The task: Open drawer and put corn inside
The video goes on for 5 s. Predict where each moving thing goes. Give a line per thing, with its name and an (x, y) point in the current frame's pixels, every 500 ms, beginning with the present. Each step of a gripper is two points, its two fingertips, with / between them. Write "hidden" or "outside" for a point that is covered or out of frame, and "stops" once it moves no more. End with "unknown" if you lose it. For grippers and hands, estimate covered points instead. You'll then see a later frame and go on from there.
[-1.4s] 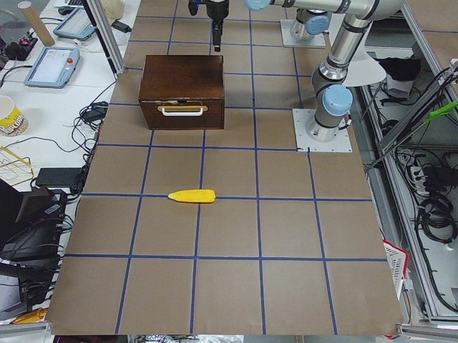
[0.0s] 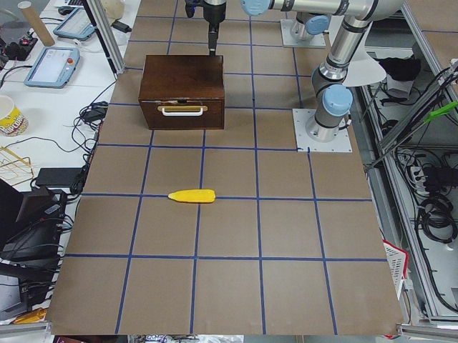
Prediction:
robot's left gripper: (212, 55)/(214, 41) (211, 56)/(213, 42) (212, 57)/(213, 43) (212, 60)/(212, 46) (197, 71)/(197, 56) (187, 91)/(185, 73) (187, 117)/(187, 97) (186, 127)/(187, 107) (185, 129)/(186, 109) stops

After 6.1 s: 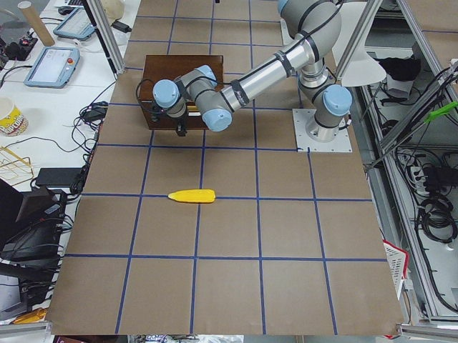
robot's left gripper: (185, 132)/(186, 112) (185, 133)/(185, 113) (185, 133)/(185, 114) (184, 134)/(185, 115) (183, 135)/(183, 116) (181, 138)/(182, 119) (180, 139)/(182, 120) (180, 140)/(182, 121) (181, 142)/(182, 123) (181, 145)/(182, 126) (181, 148)/(182, 128)

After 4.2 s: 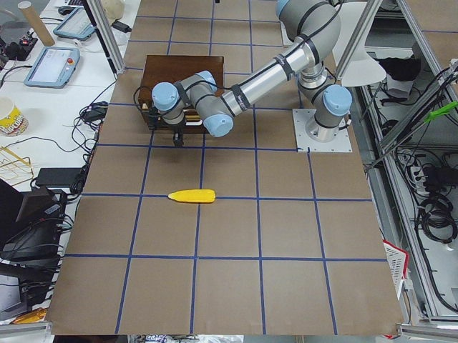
robot's left gripper: (182, 144)/(182, 124) (181, 146)/(182, 127) (182, 150)/(182, 131) (183, 154)/(183, 135) (184, 158)/(183, 138) (184, 158)/(183, 138) (183, 158)/(182, 138) (182, 160)/(182, 140) (182, 167)/(183, 147) (189, 183)/(190, 162) (195, 197)/(196, 177)

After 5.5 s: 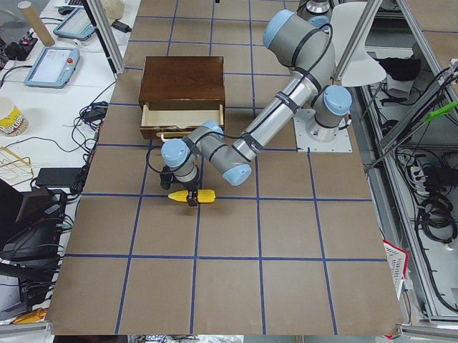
yellow corn cob: (193, 196) (193, 196) (193, 196) (192, 195) (191, 195) (186, 180) (177, 156) (176, 139) (178, 126) (180, 113) (182, 117)
robot's left gripper: (197, 203)/(198, 184) (197, 205)/(198, 186) (196, 204)/(197, 188) (197, 199)/(197, 193) (196, 199)/(196, 193) (190, 192)/(191, 187) (182, 166)/(183, 161) (176, 130)/(177, 124) (178, 114)/(179, 109) (184, 116)/(185, 112) (186, 119)/(186, 114)

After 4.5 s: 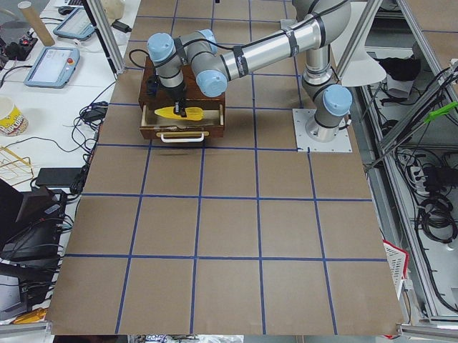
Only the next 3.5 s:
yellow corn cob: (180, 113) (182, 117) (184, 120) stops
robot's left gripper: (184, 116)/(185, 112) (186, 119)/(186, 114) (186, 121)/(187, 110) (186, 116)/(187, 105) (192, 90)/(194, 77) (205, 56)/(207, 42) (209, 50)/(211, 36) (207, 52)/(208, 38)

